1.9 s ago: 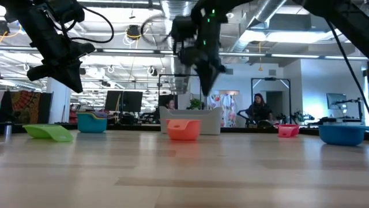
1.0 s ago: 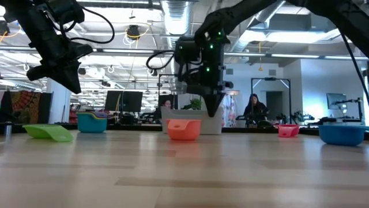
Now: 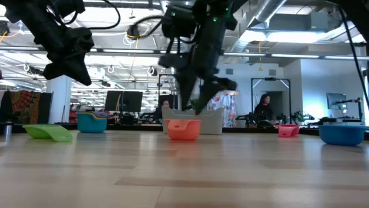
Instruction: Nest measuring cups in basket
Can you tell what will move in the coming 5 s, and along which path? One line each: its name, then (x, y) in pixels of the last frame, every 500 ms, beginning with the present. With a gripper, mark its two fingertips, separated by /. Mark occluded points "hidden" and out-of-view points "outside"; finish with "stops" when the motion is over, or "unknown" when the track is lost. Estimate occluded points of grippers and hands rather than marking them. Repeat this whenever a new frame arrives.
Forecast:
coral measuring cup: (183, 129) (76, 122) (32, 119) (31, 118) (36, 119) (48, 125) (52, 126) (56, 127) (54, 127) (59, 122) (75, 106)
robot's left gripper: (90, 84)/(90, 83) (88, 84)/(88, 84) (82, 67)/(83, 58) (38, 51)/(33, 40) (6, 93)/outside (10, 106)/(8, 106) (17, 101)/(31, 100) (21, 113)/(42, 110) (24, 122)/(36, 122) (42, 111)/(43, 111) (81, 87)/(81, 87)
robot's right gripper: (185, 112)/(199, 116) (184, 120)/(192, 122) (188, 77)/(196, 82) (200, 74)/(205, 78) (198, 74)/(203, 77) (196, 72)/(201, 76) (193, 69)/(197, 74) (193, 70)/(197, 74) (194, 71)/(197, 74) (197, 73)/(200, 76) (201, 75)/(204, 77)

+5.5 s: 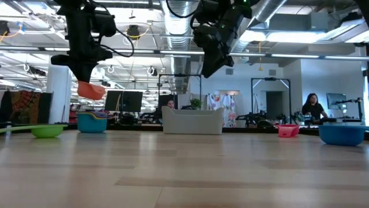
coral measuring cup: (91, 91) (91, 107) (90, 111) (89, 116) stops
blue measuring cup: (342, 135) (342, 135) (342, 135) (342, 135) (342, 135) (342, 135) (342, 135) (342, 135) (326, 130) (244, 107) (187, 81)
robot's left gripper: (86, 87)/(86, 87) (87, 103)/(87, 103) (84, 97)/(90, 97) (74, 109)/(80, 110) (92, 93)/(96, 93) (107, 64)/(110, 63) (116, 57)/(119, 54) (117, 57)/(120, 54) (118, 55)/(122, 52) (131, 49)/(133, 44) (164, 60)/(168, 52)
robot's right gripper: (202, 75)/(205, 77) (201, 74)/(205, 77) (203, 76)/(207, 79) (205, 77)/(209, 80) (216, 80)/(221, 83) (254, 79)/(259, 84) (318, 88)/(323, 89) (347, 117)/(352, 116) (321, 133)/(329, 133) (240, 116)/(241, 116) (191, 77)/(191, 77)

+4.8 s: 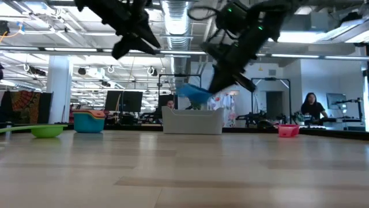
blue measuring cup: (195, 94) (176, 62) (173, 58) (146, 58) (96, 69) (91, 89) (85, 98) (85, 103) (89, 108) (89, 112) (90, 114)
robot's left gripper: (157, 53)/(160, 48) (167, 59)/(171, 50) (170, 55)/(172, 52) (149, 57)/(149, 57) (102, 66)/(102, 66) (97, 82)/(97, 82) (94, 89)/(94, 89) (92, 96)/(92, 95) (94, 97)/(100, 89) (88, 109)/(96, 101) (91, 91)/(99, 84)
robot's right gripper: (207, 95)/(207, 95) (187, 65)/(187, 65) (183, 58)/(184, 58) (185, 53)/(189, 58) (189, 55)/(195, 63) (192, 59)/(197, 66) (194, 61)/(198, 67) (193, 61)/(199, 67) (193, 61)/(198, 67) (193, 61)/(199, 67) (196, 70)/(202, 76)

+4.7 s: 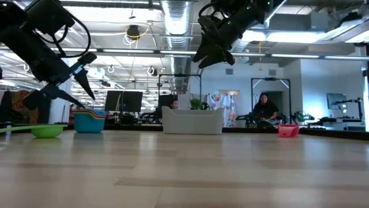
pink measuring cup: (288, 131) (288, 131) (288, 131) (288, 130) (284, 124) (281, 119) (240, 83) (189, 59) (154, 58) (128, 66) (104, 77)
robot's left gripper: (86, 105)/(94, 97) (98, 84)/(106, 77) (106, 75)/(113, 70) (80, 88)/(86, 82) (79, 85)/(86, 80) (85, 76)/(92, 71) (126, 62)/(132, 54) (157, 51)/(161, 41) (156, 52)/(161, 44) (148, 58)/(148, 57) (116, 75)/(116, 75)
robot's right gripper: (193, 61)/(198, 68) (220, 86)/(228, 90) (275, 97)/(284, 98) (285, 105)/(299, 105) (292, 125)/(303, 123) (289, 127)/(290, 127) (249, 81)/(249, 81) (190, 65)/(190, 65) (162, 52)/(162, 53) (164, 53)/(168, 56) (171, 55)/(179, 61)

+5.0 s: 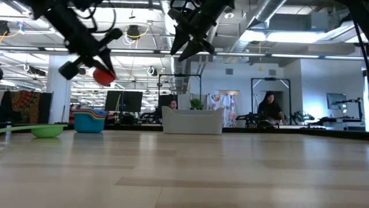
pink measuring cup: (104, 77) (92, 94) (89, 103) (91, 106) (92, 110) stops
gray plastic basket: (193, 121) (193, 121) (193, 121) (193, 121) (193, 121) (193, 121) (193, 121) (193, 121) (189, 121) (184, 121) (179, 121)
robot's left gripper: (116, 75)/(116, 75) (104, 87)/(104, 87) (100, 96)/(100, 96) (101, 96)/(104, 92) (104, 91)/(108, 84) (106, 89)/(111, 81) (74, 68)/(76, 67) (50, 81)/(51, 80) (46, 83)/(47, 82) (45, 92)/(47, 91) (46, 118)/(51, 117)
robot's right gripper: (171, 55)/(179, 61) (174, 57)/(181, 62) (175, 58)/(182, 63) (175, 58)/(182, 63) (174, 58)/(182, 63) (176, 59)/(183, 64) (138, 70)/(143, 76) (122, 99)/(123, 100) (124, 114)/(125, 114) (131, 96)/(131, 96) (167, 72)/(167, 73)

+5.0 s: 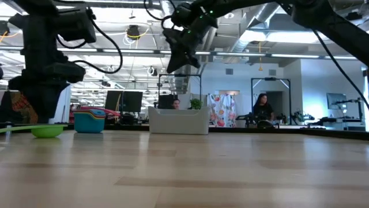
green measuring cup: (42, 131) (37, 125) (49, 131) (50, 131) (50, 131) (82, 105) (107, 87) (102, 96) (98, 105) (95, 110) (95, 110)
robot's left gripper: (46, 118)/(51, 117) (47, 132)/(50, 132) (52, 123)/(53, 122) (67, 117)/(69, 116) (62, 128)/(63, 128) (73, 120)/(73, 120) (91, 87)/(91, 87) (86, 96)/(87, 95) (84, 98)/(90, 96) (125, 98)/(126, 97) (122, 108)/(122, 108)
robot's right gripper: (167, 72)/(167, 73) (181, 63)/(182, 64) (184, 61)/(185, 62) (185, 48)/(186, 49) (194, 51)/(195, 52) (219, 39)/(220, 39) (227, 36)/(227, 37) (228, 38)/(229, 39) (228, 38)/(229, 40) (225, 36)/(225, 37) (223, 33)/(224, 34)

